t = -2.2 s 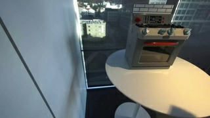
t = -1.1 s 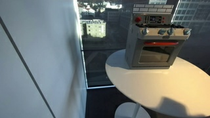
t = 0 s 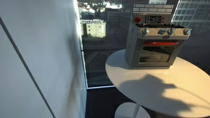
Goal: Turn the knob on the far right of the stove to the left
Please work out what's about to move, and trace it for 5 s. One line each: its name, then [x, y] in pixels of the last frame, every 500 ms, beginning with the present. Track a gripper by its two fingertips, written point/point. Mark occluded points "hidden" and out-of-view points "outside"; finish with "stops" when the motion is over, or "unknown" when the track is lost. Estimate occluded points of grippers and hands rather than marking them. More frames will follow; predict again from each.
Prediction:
gripper: outside outside outside outside outside/[208, 22] outside/[197, 23] [204, 31]/[190, 25] [198, 31]/[185, 24] [194, 31]/[182, 23] [192, 32]/[182, 24] [191, 32]/[181, 24]

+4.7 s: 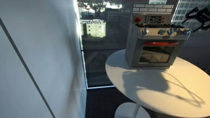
gripper: [192, 32]/[182, 24] [191, 32]/[180, 24] [188, 32]/[181, 26] [187, 33]/[184, 30] [187, 33]/[184, 30] [188, 32]/[184, 30] [188, 32]/[184, 30] [191, 32]/[186, 30] [190, 30]/[188, 30] stops

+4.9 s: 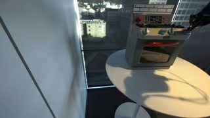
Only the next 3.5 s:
gripper: [190, 30]/[188, 30] [190, 30]/[188, 30] [191, 30]/[189, 30] [192, 30]/[190, 30] [194, 30]/[191, 30] outside/[206, 27] outside outside

